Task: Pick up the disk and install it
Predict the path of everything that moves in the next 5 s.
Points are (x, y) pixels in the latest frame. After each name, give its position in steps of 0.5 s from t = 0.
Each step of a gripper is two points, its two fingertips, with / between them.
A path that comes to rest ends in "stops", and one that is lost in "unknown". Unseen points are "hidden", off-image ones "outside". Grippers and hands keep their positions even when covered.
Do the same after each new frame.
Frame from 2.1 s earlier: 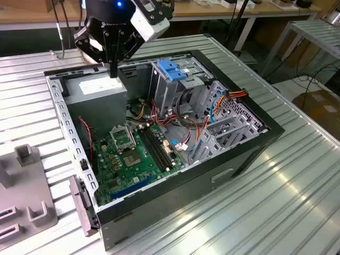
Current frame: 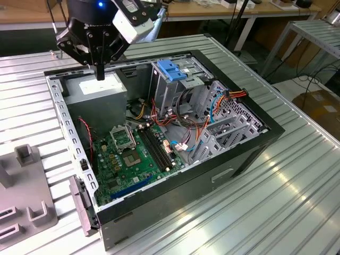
black two-finger gripper: (99, 80)/(103, 79) (87, 82)/(91, 81) (75, 84)/(80, 83) (63, 86)/(68, 85) (48, 89)/(53, 88) (29, 92)/(34, 91) (13, 95)/(19, 94) (4, 97)/(10, 96) outside outside outside

